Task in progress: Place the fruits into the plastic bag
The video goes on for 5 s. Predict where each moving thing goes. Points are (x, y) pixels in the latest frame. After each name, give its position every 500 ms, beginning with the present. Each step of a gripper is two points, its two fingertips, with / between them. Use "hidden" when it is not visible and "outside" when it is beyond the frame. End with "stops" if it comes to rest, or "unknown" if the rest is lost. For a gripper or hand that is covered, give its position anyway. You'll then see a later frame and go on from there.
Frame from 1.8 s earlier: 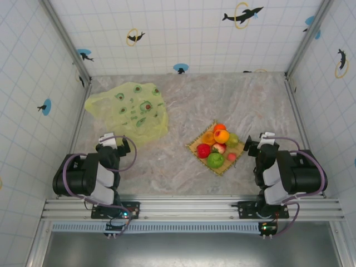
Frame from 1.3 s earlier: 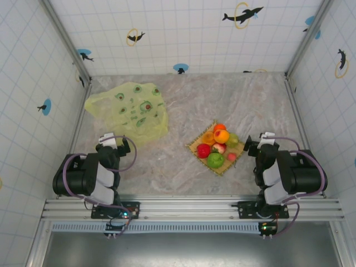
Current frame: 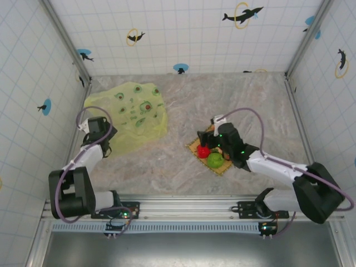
yellow-green avocado-print plastic bag: (129, 117) (143, 110) (158, 103) (163, 100) (163, 101) (161, 100) (157, 97) (157, 96) (157, 97) (158, 99) (158, 102)
robot's left gripper: (95, 141)/(108, 127) (133, 139)/(144, 130) (136, 114)/(152, 113) (140, 99)/(153, 111) (154, 94)/(161, 110) (152, 103)/(155, 117) (149, 102)/(150, 106) (151, 98)/(151, 98) (127, 88)/(144, 91) (122, 89)/(142, 92) (141, 96)/(156, 111)
robot's right gripper: (199, 132)/(215, 128) (188, 138)/(204, 131) (188, 134)/(204, 129) (190, 131)/(206, 125) (195, 130)/(211, 126) (196, 131)/(212, 127) (196, 131)/(213, 128) (184, 137)/(199, 131) (166, 131)/(177, 124) (174, 121)/(174, 121) (182, 119)/(182, 119)

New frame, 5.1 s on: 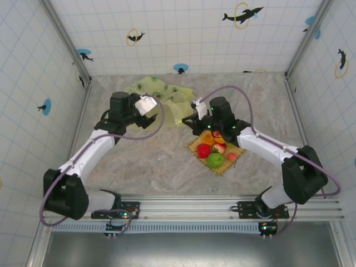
yellow-green avocado-print plastic bag: (159, 102) (161, 105) (165, 108) (159, 103) (156, 116) (153, 131) (151, 136) (151, 138) (151, 139) stops
round green fruit: (215, 160) (215, 160) (215, 160) (215, 160) (215, 160) (215, 160) (215, 160) (215, 160) (215, 160) (216, 160) (197, 155)
robot's left gripper: (143, 98)/(156, 114) (154, 94)/(160, 112) (161, 104)/(162, 105) (153, 92)/(153, 92) (150, 106)/(150, 106) (147, 112)/(147, 112) (146, 115)/(146, 115) (148, 120)/(148, 120) (149, 121)/(149, 121) stops
robot's right gripper: (183, 120)/(183, 120) (186, 120)/(186, 120) (192, 122)/(193, 122) (193, 108)/(194, 108) (188, 98)/(201, 95) (206, 102)/(224, 98) (206, 151)/(223, 145) (211, 162)/(229, 157) (209, 162)/(225, 158) (210, 163)/(223, 160) (198, 156)/(210, 151)

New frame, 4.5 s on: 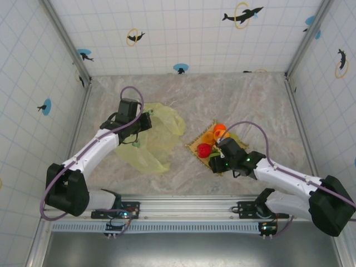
yellow-green avocado-print plastic bag: (151, 139) (153, 141) (155, 142) (158, 143) (160, 143) (161, 143) (160, 141) (159, 138) stops
round green fruit: (216, 160) (197, 155) (183, 149) (178, 140) (172, 141) hidden hidden hidden hidden hidden hidden
robot's left gripper: (150, 121)/(150, 121) (151, 123)/(151, 123) (154, 121)/(154, 121) (157, 122)/(157, 122) (160, 122)/(160, 122) (162, 121)/(162, 121) (161, 120)/(161, 120) (158, 122)/(158, 122) stops
robot's right gripper: (210, 163)/(223, 160) (198, 156)/(209, 151) (174, 157)/(183, 149) (175, 140)/(185, 134) (169, 145)/(180, 143) (153, 138)/(165, 138) (158, 141)/(170, 139) (173, 144)/(185, 138) (198, 135)/(214, 130) (216, 151)/(231, 148) (227, 155)/(240, 154)

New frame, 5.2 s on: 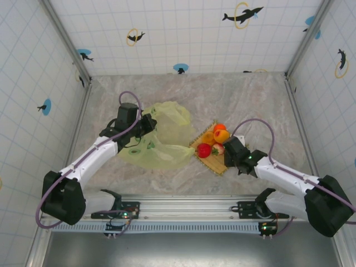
small pink peach: hidden hidden hidden (204, 148) (189, 147) hidden hidden (162, 142) (160, 142) stops
robot's left gripper: (156, 122)/(156, 122) (156, 122)/(156, 122) (156, 122)/(156, 122) (159, 123)/(159, 123) (160, 122)/(160, 122) (162, 121)/(162, 121) (163, 120)/(163, 120) (161, 120)/(161, 120) (159, 121)/(159, 121) stops
robot's right gripper: (227, 155)/(239, 154) (227, 157)/(237, 156) (225, 154)/(233, 153) (198, 146)/(204, 143) (177, 152)/(183, 149) (165, 142)/(171, 141) (155, 140)/(165, 140) (166, 144)/(176, 140) (183, 147)/(194, 140) (199, 150)/(213, 147) (198, 150)/(212, 148)

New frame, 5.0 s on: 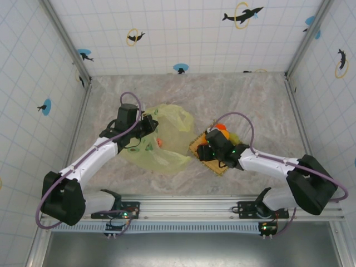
red apple: (204, 151) (204, 151) (202, 148) (196, 142) (178, 146) (168, 139) (165, 133) hidden hidden hidden hidden
robot's right gripper: (198, 150)/(212, 148) (197, 151)/(211, 149) (198, 150)/(208, 148) (192, 145)/(202, 142) (175, 155)/(183, 150) (167, 143)/(176, 141) (157, 130)/(169, 131) (160, 136)/(173, 135) (170, 138)/(183, 133) (198, 135)/(214, 129) (215, 137)/(233, 126)

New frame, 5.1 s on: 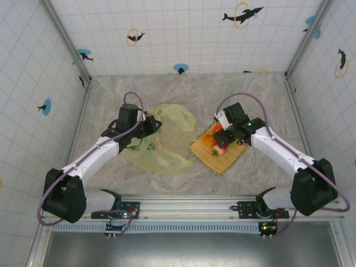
yellow-orange peach with red blush: (221, 136) hidden hidden hidden (199, 142) (184, 151) (168, 142) (166, 140) (165, 138) stops
robot's right gripper: (216, 139)/(233, 127) (216, 143)/(229, 130) (217, 141)/(226, 132) (213, 129)/(223, 120) (193, 147)/(202, 140) (178, 155)/(186, 150) (163, 146)/(171, 141) (157, 136)/(168, 131) (161, 138)/(174, 130) (180, 145)/(192, 136) (192, 145)/(203, 142)

